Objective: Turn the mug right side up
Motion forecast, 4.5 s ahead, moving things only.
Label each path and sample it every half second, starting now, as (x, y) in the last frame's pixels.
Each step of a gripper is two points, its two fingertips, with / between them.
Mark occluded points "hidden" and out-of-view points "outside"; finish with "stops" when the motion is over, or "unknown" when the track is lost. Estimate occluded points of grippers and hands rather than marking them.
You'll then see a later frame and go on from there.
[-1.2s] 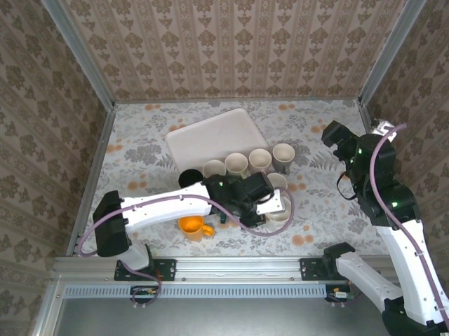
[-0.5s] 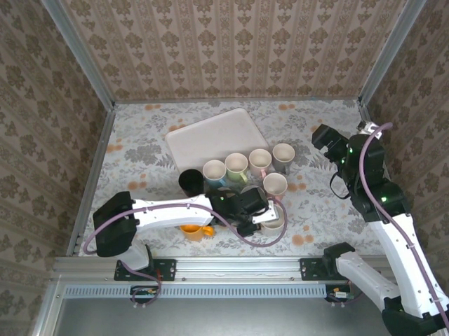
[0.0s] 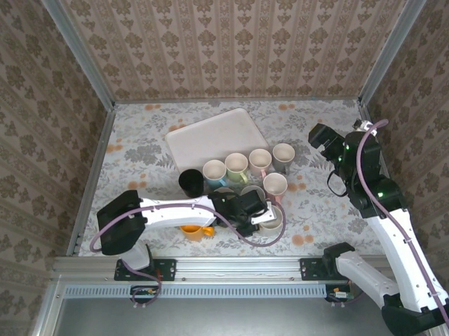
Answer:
robot's left gripper: (254, 223)/(255, 227) (254, 219)/(256, 225) (251, 216)/(255, 228) (216, 158)/(234, 178) (133, 158)/(159, 156) (125, 169)/(150, 165) (131, 161)/(155, 159) stops
robot's right gripper: (318, 129)/(342, 144) (316, 129)/(339, 145) (314, 129)/(336, 144) (307, 126)/(335, 132) (303, 124)/(333, 125) (315, 164)/(340, 169) (304, 155)/(328, 157) (302, 151)/(327, 153) stops

